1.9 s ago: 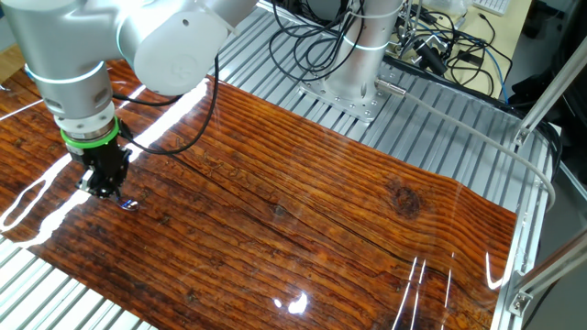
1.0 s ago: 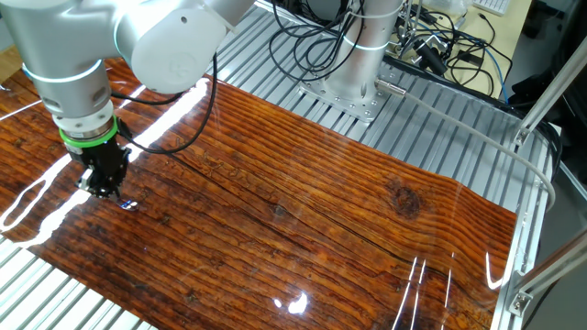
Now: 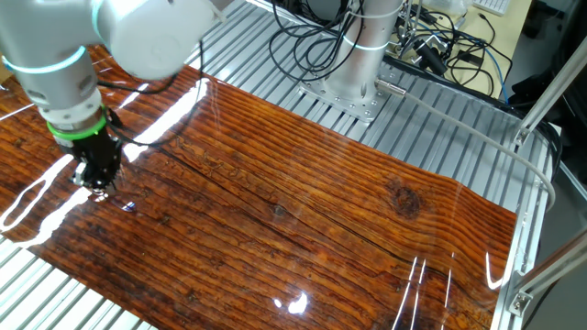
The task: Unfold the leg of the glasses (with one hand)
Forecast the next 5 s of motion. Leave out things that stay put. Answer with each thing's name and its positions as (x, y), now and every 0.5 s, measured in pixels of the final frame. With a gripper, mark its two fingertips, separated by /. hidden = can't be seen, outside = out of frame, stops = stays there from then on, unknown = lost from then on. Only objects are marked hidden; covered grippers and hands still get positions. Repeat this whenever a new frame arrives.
thin-framed glasses: (116, 192) (113, 188) (109, 183) (111, 176) (116, 168) (134, 165) (139, 171) (128, 180) stops
black two-finger gripper: (100, 192)/(115, 184) (98, 185)/(115, 176) (96, 176)/(115, 166) (98, 167)/(117, 158) (103, 156)/(121, 148) (131, 156)/(150, 148) (138, 165)/(159, 157) (128, 170)/(148, 163) (130, 171)/(150, 164) (123, 178)/(140, 172) (127, 182)/(142, 179)

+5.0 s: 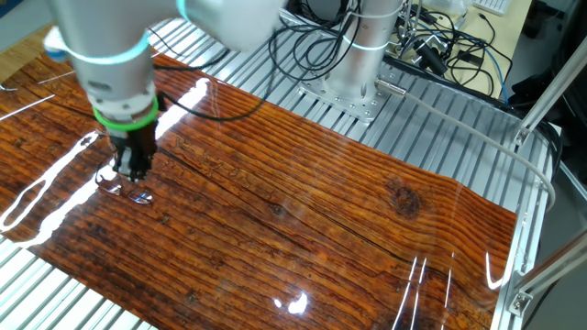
black two-finger gripper: (127, 182)/(142, 179) (111, 187)/(125, 185) (110, 189)/(123, 187) (108, 191)/(121, 189) (107, 192)/(120, 191) (108, 192)/(118, 191) (108, 192)/(115, 191) (107, 192)/(114, 192) (108, 192)/(115, 192) (110, 191)/(116, 191) (114, 186)/(120, 186)

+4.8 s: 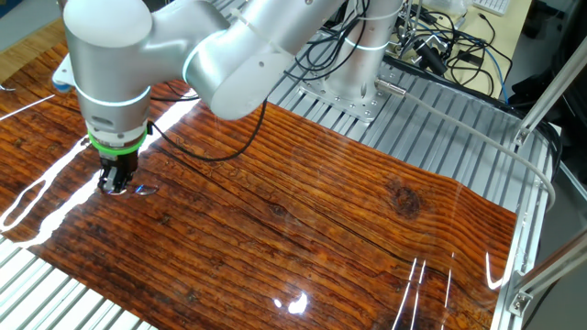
thin-framed glasses: (129, 178) (135, 178) (153, 171) (153, 161) (156, 161) (158, 162) (158, 166) (157, 169) stops
black two-finger gripper: (112, 191)/(118, 191) (117, 179)/(124, 179) (136, 164)/(142, 164) (135, 152)/(141, 152) (139, 152)/(146, 152) (143, 150)/(150, 150) (144, 155)/(150, 155) (147, 157)/(154, 157) (152, 157)/(158, 157) (156, 157)/(162, 158) (158, 162)/(165, 164)

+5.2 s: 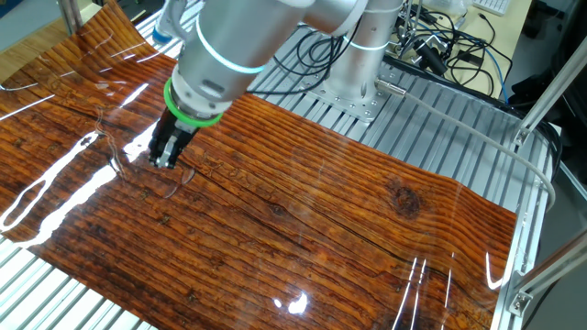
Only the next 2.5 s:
thin-framed glasses: (154, 174) (154, 176) (165, 179) (179, 183) (190, 186) (193, 186)

